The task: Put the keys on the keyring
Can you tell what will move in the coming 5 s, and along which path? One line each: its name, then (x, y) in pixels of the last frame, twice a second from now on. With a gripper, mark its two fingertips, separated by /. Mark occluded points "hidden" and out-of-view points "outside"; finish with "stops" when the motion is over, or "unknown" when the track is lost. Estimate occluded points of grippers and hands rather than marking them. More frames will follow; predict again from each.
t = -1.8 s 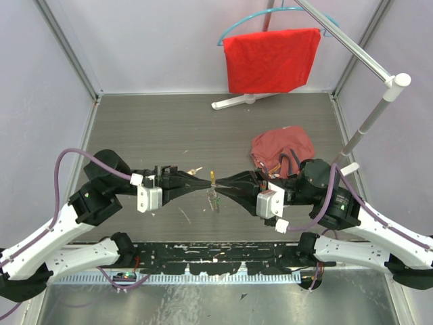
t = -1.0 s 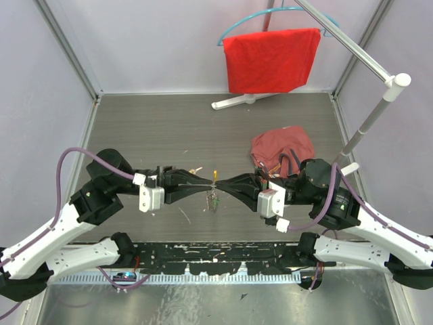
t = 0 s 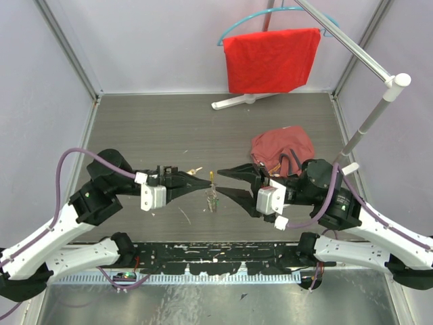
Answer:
keyring with chain and tagged keys: (212, 194) (200, 183) (183, 179) (171, 184) (165, 187) (168, 186) (172, 180) (163, 186) (165, 185) (171, 180) (176, 178)
key with yellow tag: (191, 173) (191, 173) (191, 173) (191, 173) (191, 173) (191, 173) (191, 173) (191, 173) (191, 172) (196, 169) (214, 164)
robot's left gripper: (212, 184)/(212, 184) (204, 173)/(204, 173) (181, 167)/(181, 167) (166, 168)/(166, 168) (164, 168)/(164, 168) (166, 172)/(166, 172) (164, 171)/(164, 171) (163, 170)/(163, 170) (162, 170)/(162, 170) (162, 169)/(162, 169) (171, 168)/(171, 168)
robot's right gripper: (216, 187)/(217, 172) (228, 163)/(238, 147) (233, 128)/(244, 125) (201, 159)/(210, 158) (192, 175)/(199, 175) (190, 170)/(197, 171) (193, 170)/(198, 170) (194, 172)/(198, 173) (194, 172)/(195, 173) (199, 169)/(199, 169) (214, 157)/(214, 157)

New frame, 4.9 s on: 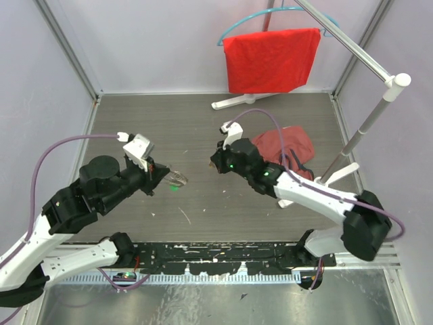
keyring with chain and tagged keys: (175, 178) (185, 177) (193, 176) (198, 173) (199, 170) (200, 176) (200, 175) (198, 173) (197, 171) (196, 172) (197, 175)
key with yellow tag: (212, 164) (224, 163) (223, 171) (215, 169) (208, 168) (204, 166) (202, 165) (203, 164) (202, 163) (200, 165) (200, 169)
robot's left gripper: (169, 168)/(169, 168) (186, 163)/(186, 163) (192, 158)/(192, 158) (196, 158)/(196, 158) (198, 160)/(198, 160) (199, 161)/(199, 161) (199, 161)/(199, 161) (198, 161)/(198, 161) (196, 160)/(196, 160) (196, 159)/(196, 159) (196, 164)/(196, 164)
robot's right gripper: (213, 158)/(213, 158) (226, 155)/(226, 155) (224, 164)/(224, 164) (216, 162)/(216, 162) (209, 160)/(209, 160) (203, 159)/(203, 159) (202, 157)/(202, 157) (204, 156)/(204, 156) (205, 155)/(205, 155) (203, 158)/(203, 155) (217, 161)/(219, 150)

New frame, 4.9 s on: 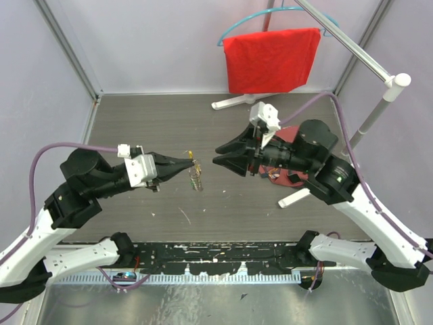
keyring with chain and tagged keys: (195, 173) (205, 181) (208, 185) (208, 184) (209, 185) (209, 185) (210, 184) (215, 181) (217, 182) (217, 184) (216, 185)
key with yellow tag: (198, 168) (206, 173) (210, 176) (211, 178) (212, 179) (213, 179) (214, 178) (219, 177) (221, 179) stops
robot's left gripper: (195, 162)/(195, 162) (202, 169)/(202, 169) (205, 171)/(205, 171) (208, 172)/(208, 172) (208, 172)/(208, 172) (208, 171)/(208, 171) (207, 163)/(208, 175) (200, 156)/(204, 175) (211, 163)/(212, 177) (215, 167)/(216, 177) (217, 170)/(217, 175)
robot's right gripper: (213, 159)/(216, 150) (216, 170)/(216, 154) (213, 176)/(212, 161) (213, 174)/(212, 164) (210, 173)/(209, 166) (210, 170)/(210, 170) (211, 170)/(211, 170) (219, 168)/(219, 168) (219, 171)/(219, 171) stops

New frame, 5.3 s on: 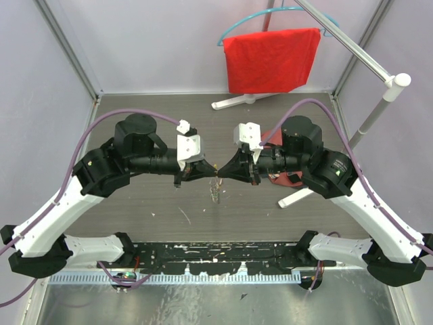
keyring with chain and tagged keys: (215, 186) (210, 185) (208, 183) (204, 181) (203, 181) (204, 180) (206, 179) (205, 180) (208, 182) (211, 183) (211, 184)
key with yellow tag: (221, 181) (215, 178) (213, 177) (210, 174) (210, 174) (209, 174) (209, 173) (210, 172) (212, 174) (214, 176) (215, 177)
robot's left gripper: (217, 173)/(217, 173) (213, 174)/(213, 174) (209, 170)/(209, 170) (205, 166)/(205, 166) (206, 166)/(206, 166) (206, 166)/(206, 166) (207, 166)/(207, 166) (208, 166)/(208, 166) (209, 167)/(209, 167) (213, 168)/(213, 168) (213, 168)/(213, 168)
robot's right gripper: (218, 173)/(218, 173) (219, 176)/(220, 164) (220, 164)/(223, 152) (211, 169)/(213, 160) (210, 170)/(211, 164) (211, 167)/(211, 167) (210, 167)/(210, 167) (213, 166)/(215, 157) (218, 169)/(219, 155) (213, 171)/(213, 163) (213, 169)/(213, 169)

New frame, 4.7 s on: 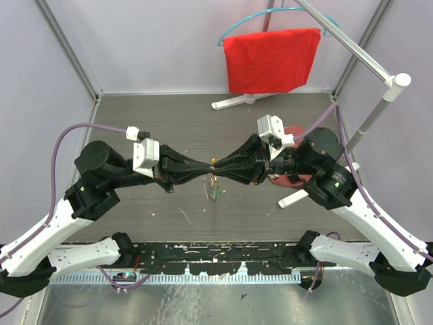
keyring with chain and tagged keys: (212, 183) (211, 184) (214, 187) (227, 182) (226, 185) (225, 188) (227, 188) (221, 187) (216, 185) stops
key with yellow tag: (215, 177) (214, 178) (220, 181) (230, 179) (231, 182) (231, 183) (229, 183) (226, 179) (221, 176) stops
robot's left gripper: (213, 168)/(213, 168) (213, 168)/(213, 169) (214, 171)/(214, 181) (217, 163)/(219, 179) (220, 165)/(221, 180) (226, 172)/(227, 179) (227, 177)/(227, 177) (220, 175)/(220, 175) (217, 171)/(217, 171) stops
robot's right gripper: (213, 171)/(213, 165) (213, 169)/(213, 169) (218, 172)/(218, 172) (228, 168)/(228, 168) (229, 174)/(229, 174) (228, 175)/(228, 175) (228, 175)/(228, 175) (236, 174)/(238, 161) (225, 168)/(227, 158) (222, 166)/(222, 163) (221, 167)/(221, 167)

